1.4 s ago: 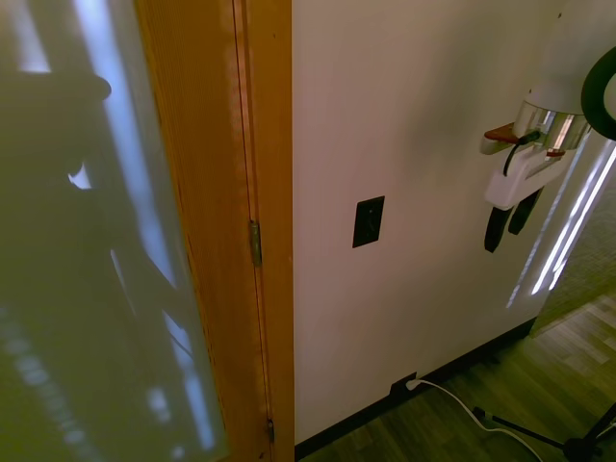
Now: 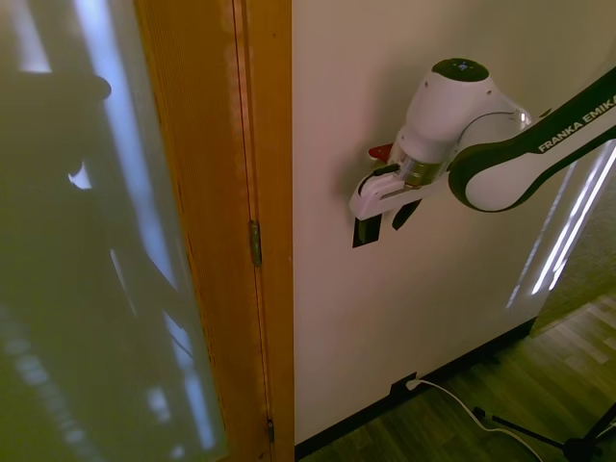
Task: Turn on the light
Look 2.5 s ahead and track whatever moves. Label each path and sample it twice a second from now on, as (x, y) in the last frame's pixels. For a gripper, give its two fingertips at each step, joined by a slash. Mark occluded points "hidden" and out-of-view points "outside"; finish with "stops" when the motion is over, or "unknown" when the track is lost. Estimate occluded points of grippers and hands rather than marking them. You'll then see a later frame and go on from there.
robot gripper: (363, 241)/(396, 229) (356, 243)/(391, 231) (361, 241)/(386, 234) (369, 231)/(385, 228) (377, 217)/(387, 216) (385, 204)/(389, 204)

